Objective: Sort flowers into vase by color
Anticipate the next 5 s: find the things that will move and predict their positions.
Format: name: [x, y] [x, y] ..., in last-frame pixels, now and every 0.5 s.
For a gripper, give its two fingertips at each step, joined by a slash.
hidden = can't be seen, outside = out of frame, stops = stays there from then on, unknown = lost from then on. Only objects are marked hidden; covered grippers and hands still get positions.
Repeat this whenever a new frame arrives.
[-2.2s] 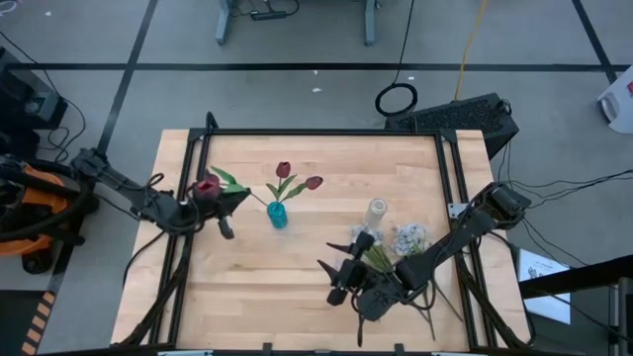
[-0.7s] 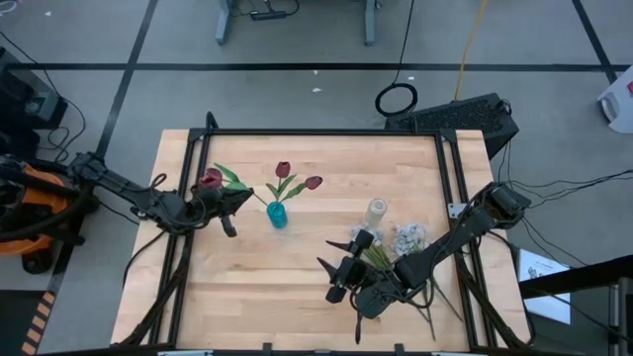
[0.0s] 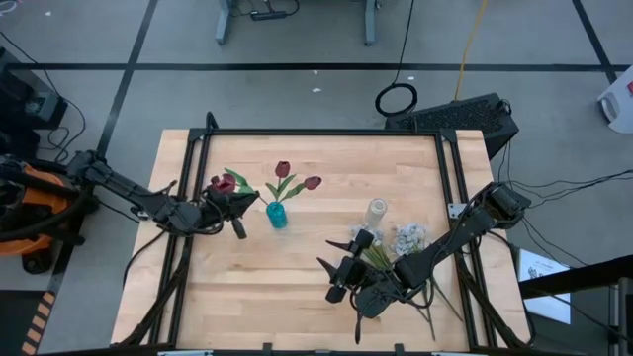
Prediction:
dark red tulip: [239, 188] [245, 192] [246, 195] [247, 199] [251, 205] [259, 213] stops
robot's left gripper: [259, 193]/[259, 193] [265, 196]/[265, 196] [267, 199]/[267, 200] [266, 199]/[268, 202] [265, 200]/[271, 211] [262, 204]/[268, 219] [260, 221]/[260, 237] [254, 241]/[252, 251] [253, 254]/[253, 256] [260, 261]/[260, 262] [262, 263]/[262, 264]
robot's right gripper: [318, 256]/[326, 241] [317, 253]/[325, 238] [317, 253]/[325, 239] [317, 254]/[325, 239] [317, 254]/[325, 239] [317, 254]/[325, 239] [318, 256]/[326, 241] [333, 269]/[338, 254] [374, 278]/[377, 265] [394, 282]/[399, 270] [401, 279]/[407, 267]

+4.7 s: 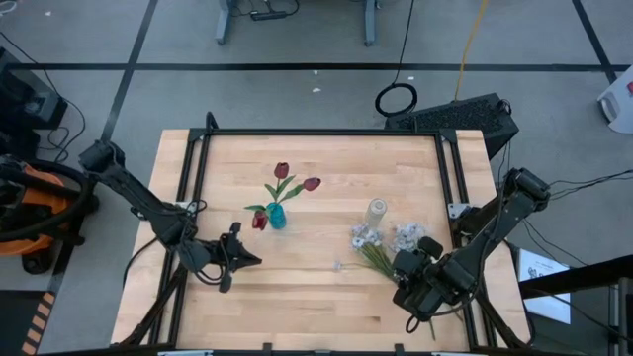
white flower bunch with light green stems: [376, 259] [376, 259] [376, 259] [376, 259] [376, 259] [372, 260] [367, 260] [362, 261] [357, 244] [352, 227] [341, 238]
robot's left gripper: [261, 262]/[261, 263] [265, 266]/[265, 267] [272, 272]/[271, 273] [275, 276]/[275, 278] [275, 276]/[275, 278] [274, 278]/[274, 279] [275, 278]/[275, 280] [275, 278]/[275, 280] [276, 279]/[276, 280] [289, 287]/[289, 289] [315, 282]/[315, 284]
robot's right gripper: [399, 277]/[405, 265] [404, 282]/[410, 270] [402, 290]/[408, 278] [384, 281]/[390, 270] [382, 281]/[389, 271] [382, 281]/[384, 277] [375, 278]/[375, 278] [372, 275]/[372, 275] [364, 270]/[364, 270] [363, 247]/[363, 247] [357, 248]/[357, 248]

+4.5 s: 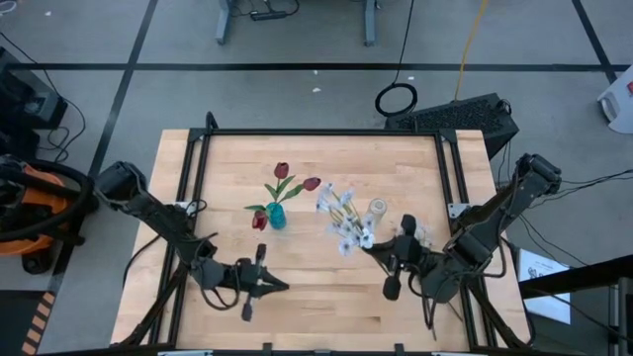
white flower bunch with light green stems: [352, 227] [341, 238] [331, 248] [322, 253] [314, 248] [316, 248] [321, 252] [329, 256] [330, 263] [327, 267] [328, 268]
robot's left gripper: [289, 287]/[289, 289] [315, 282]/[315, 284] [323, 275]/[323, 289] [325, 271]/[324, 290] [325, 271]/[324, 289] [325, 277]/[325, 278] [323, 278]/[323, 279] stops
robot's right gripper: [363, 247]/[363, 247] [357, 248]/[357, 248] [336, 259]/[336, 259] [324, 266]/[324, 266] [313, 264]/[313, 264] [313, 264]/[313, 264] [313, 271]/[313, 262] [320, 277]/[320, 256] [339, 284]/[339, 260] [326, 284]/[328, 254] [322, 284]/[320, 251]

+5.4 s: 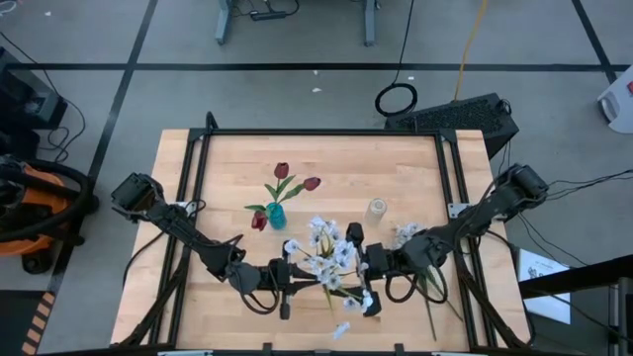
white flower bunch with light green stems: [329, 269] [331, 271] [331, 265] [330, 259] [350, 243] [379, 200] [370, 175] stops
robot's left gripper: [321, 280]/[321, 281] [322, 279]/[322, 280] [321, 279]/[321, 280] [321, 276]/[321, 284] [316, 275]/[316, 298] [316, 270]/[316, 293] [317, 268]/[317, 288] [317, 274]/[317, 282] [317, 272]/[318, 276] stops
robot's right gripper: [324, 290]/[319, 257] [320, 286]/[316, 261] [318, 277]/[317, 269] [317, 270]/[317, 269] [337, 252]/[337, 251] [368, 206]/[368, 206] [370, 181]/[370, 180] [366, 181]/[366, 180] [366, 180]/[367, 179] [367, 182]/[368, 181] [366, 186]/[367, 185]

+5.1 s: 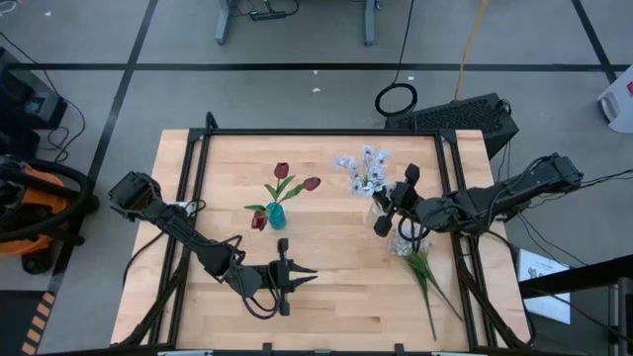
white flower bunch with light green stems: [366, 177] [366, 179] [366, 181] [363, 184] [363, 186] [367, 189] stops
robot's right gripper: [366, 186]/[367, 186] [366, 188]/[366, 188] [366, 190]/[366, 190] [363, 193]/[364, 192] [362, 195]/[365, 191] [364, 199]/[369, 192] [362, 206]/[371, 192] [368, 210]/[379, 194] [378, 216]/[388, 200] [396, 238]/[405, 224] [410, 257]/[420, 244]

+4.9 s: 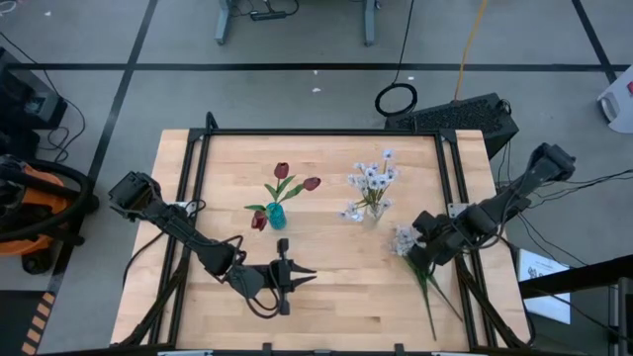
white flower bunch with dark green stems: [423, 263] [423, 263] [423, 263] [423, 263] [418, 262] [409, 260] [399, 257] [389, 254] [377, 243] [360, 249] [342, 246]
robot's left gripper: [316, 273]/[316, 277] [317, 273]/[317, 277] [317, 273]/[317, 277] [317, 273]/[317, 277] [316, 273]/[317, 277] [317, 273]/[317, 277] [317, 273]/[317, 277] [320, 267]/[320, 271] [322, 260]/[324, 275] [326, 260]/[327, 280] [328, 255]/[329, 275]
robot's right gripper: [406, 254]/[416, 242] [416, 266]/[429, 252] [415, 273]/[428, 259] [415, 273]/[425, 261] [418, 265]/[419, 263] [418, 265]/[418, 265] [409, 263]/[409, 263] [391, 275]/[391, 274] [379, 255]/[379, 255] [354, 259]/[354, 258] [336, 256]/[336, 255]

